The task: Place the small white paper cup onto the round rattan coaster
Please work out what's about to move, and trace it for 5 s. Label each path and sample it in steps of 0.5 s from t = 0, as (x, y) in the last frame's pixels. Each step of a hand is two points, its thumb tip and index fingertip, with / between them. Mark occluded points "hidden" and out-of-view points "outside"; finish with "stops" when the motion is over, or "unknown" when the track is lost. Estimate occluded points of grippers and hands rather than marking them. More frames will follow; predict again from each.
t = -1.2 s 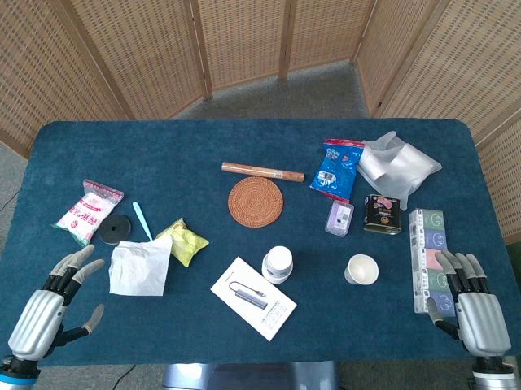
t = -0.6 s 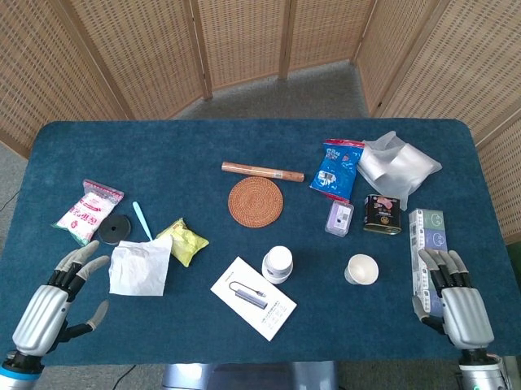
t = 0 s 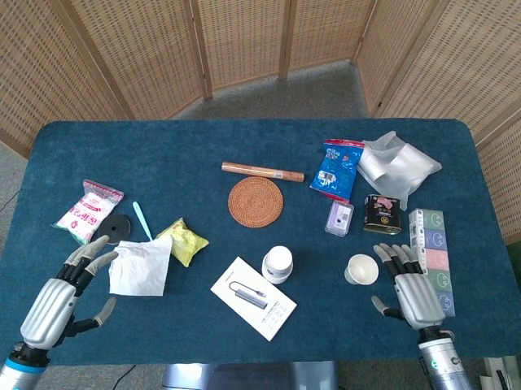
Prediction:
small white paper cup: (361, 270) (361, 270) (362, 271) (361, 272) (348, 259) (317, 238) (291, 220) (277, 209) (262, 202) (252, 197) (248, 193)
left robot hand: (113, 298)/(116, 253) (112, 299)/(115, 255) (107, 297)/(107, 252) (104, 295)/(103, 249) (103, 295)/(101, 248) (97, 295)/(95, 247) (89, 294)/(86, 246) (87, 290)/(84, 243) (86, 285)/(81, 239) (82, 283)/(76, 237) (79, 282)/(73, 236)
right robot hand: (374, 297)/(375, 247) (358, 295)/(357, 244) (354, 287)/(353, 248) (349, 281)/(346, 258) (334, 268)/(330, 247) (305, 248)/(299, 229) (280, 230)/(274, 212) (267, 219)/(261, 202) (253, 212)/(246, 196) (243, 208)/(237, 191) (240, 202)/(234, 187)

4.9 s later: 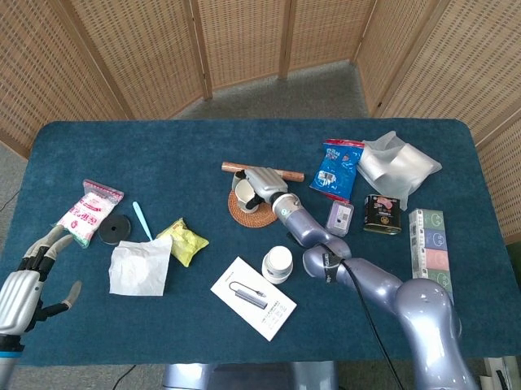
left robot hand: (79, 282)/(72, 236) (80, 282)/(74, 236) (80, 282)/(73, 236) (80, 282)/(74, 236) (81, 281)/(75, 236) (84, 282)/(78, 236) (81, 283)/(75, 237) (70, 286)/(65, 238) (51, 299)/(45, 252) (42, 307)/(33, 260) (44, 305)/(36, 258)
right robot hand: (239, 203)/(233, 188) (241, 199)/(236, 184) (244, 201)/(237, 183) (246, 202)/(236, 178) (247, 201)/(238, 169) (264, 188)/(256, 152) (315, 189)/(314, 152) (384, 212)/(393, 171) (422, 254)/(436, 210) (437, 274)/(444, 238) (441, 275)/(447, 242)

